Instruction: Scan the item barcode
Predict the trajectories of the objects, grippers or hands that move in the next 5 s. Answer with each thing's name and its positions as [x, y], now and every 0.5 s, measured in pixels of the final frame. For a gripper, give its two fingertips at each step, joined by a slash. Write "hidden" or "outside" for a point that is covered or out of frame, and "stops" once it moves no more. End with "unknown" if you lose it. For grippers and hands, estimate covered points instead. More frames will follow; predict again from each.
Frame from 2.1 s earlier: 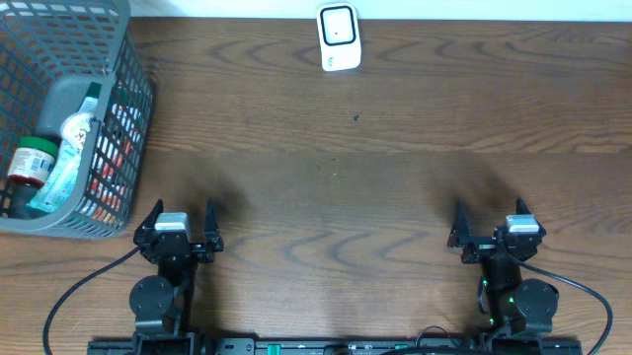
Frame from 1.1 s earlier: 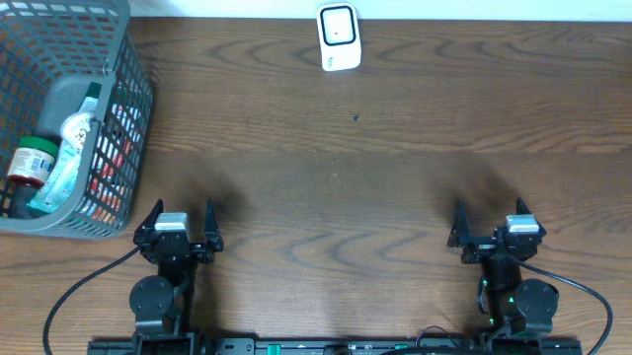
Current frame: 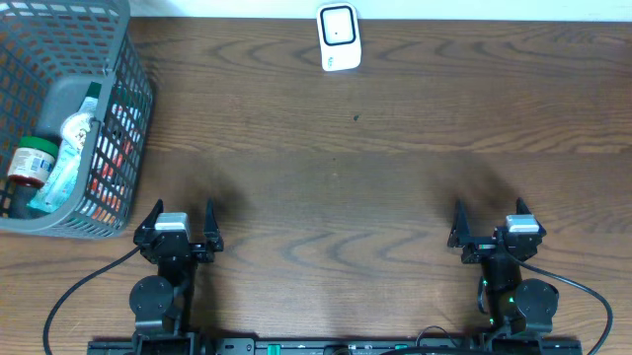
robot's left gripper: [164, 202]/[209, 202] [164, 202]/[209, 202] [164, 202]/[209, 202] [164, 202]/[209, 202] [164, 202]/[209, 202] [164, 202]/[209, 202] [164, 204]/[209, 202] [141, 200]/[191, 195] [118, 188]/[178, 182] [135, 182]/[192, 176] [126, 186]/[180, 169]

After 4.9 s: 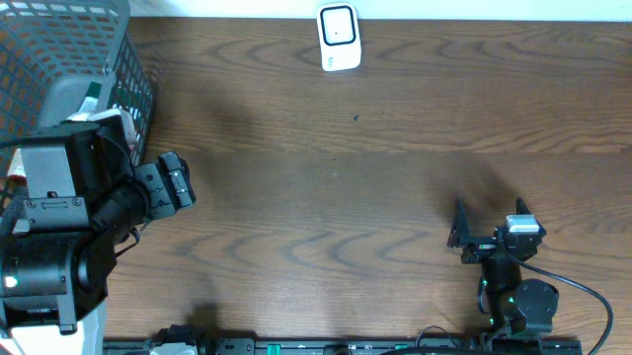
robot's left gripper: [130, 185]/[184, 170] [119, 188]/[174, 167] [112, 187]/[167, 166] [84, 180]/[122, 159] [54, 173]/[77, 152] [50, 150]/[78, 120] [18, 155]/[44, 106] outside/[21, 94] outside/[15, 97] [11, 133]/[21, 121] [32, 155]/[60, 123]

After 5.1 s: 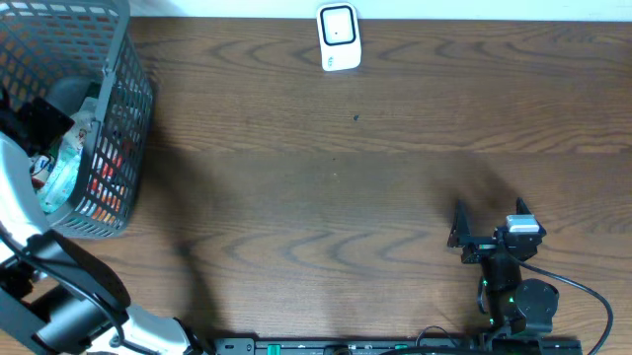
white tub with blue label: [79, 130] hidden [69, 121] [113, 134] [186, 156] [259, 178] [303, 198] [315, 211] [343, 220] [346, 223] [359, 229]
robot's left gripper: [38, 156]/[66, 123] [73, 156]/[102, 126] [74, 150]/[98, 126] [6, 114]/[36, 81] [144, 145]/[182, 128] [250, 180]/[288, 178] [288, 201]/[324, 204] [301, 213]/[335, 218] [329, 218]/[360, 227] [330, 212]/[370, 224] [324, 207]/[366, 219]

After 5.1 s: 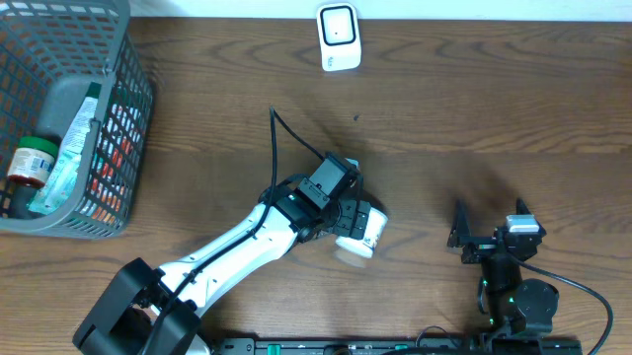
white tub with blue label: [362, 230] [374, 235] [383, 239] [389, 242] stops
robot's left gripper: [324, 208]/[365, 220] [320, 207]/[362, 219] [324, 205]/[359, 215] [327, 204]/[329, 204] [284, 162]/[286, 163] [156, 67]/[166, 64] [21, 68]/[35, 57] outside/[5, 83] outside outside/[8, 96] outside/[10, 92]

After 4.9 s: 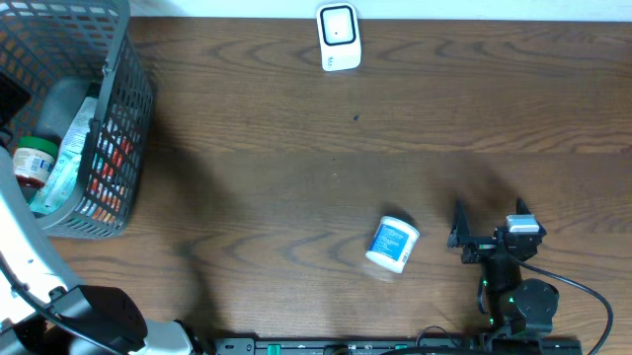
jar with green lid: [33, 163] [33, 163] [33, 163] [33, 163] [33, 163] hidden [47, 137] [45, 138] [48, 137] [51, 135] hidden
robot's left gripper: outside/[10, 92] [0, 140]/[38, 116] [9, 166]/[48, 147] [20, 174]/[58, 156] [28, 177]/[60, 162] [56, 155]/[89, 145] [29, 121]/[68, 110] [21, 126]/[61, 121] [30, 138]/[68, 132] [36, 139]/[67, 134] outside/[29, 93]

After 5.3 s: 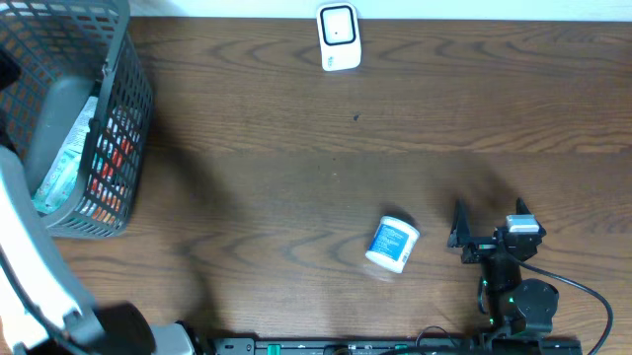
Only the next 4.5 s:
jar with green lid: hidden [225, 129] [294, 179] [326, 199] [336, 218] [335, 227] stops
robot's left gripper: outside [172, 121]/[208, 114] [283, 186]/[313, 192] [319, 201]/[347, 209] [319, 215]/[350, 224] [315, 218]/[351, 229] [316, 216]/[353, 227] [321, 203]/[358, 214] [239, 142]/[280, 144] [137, 98]/[157, 94]

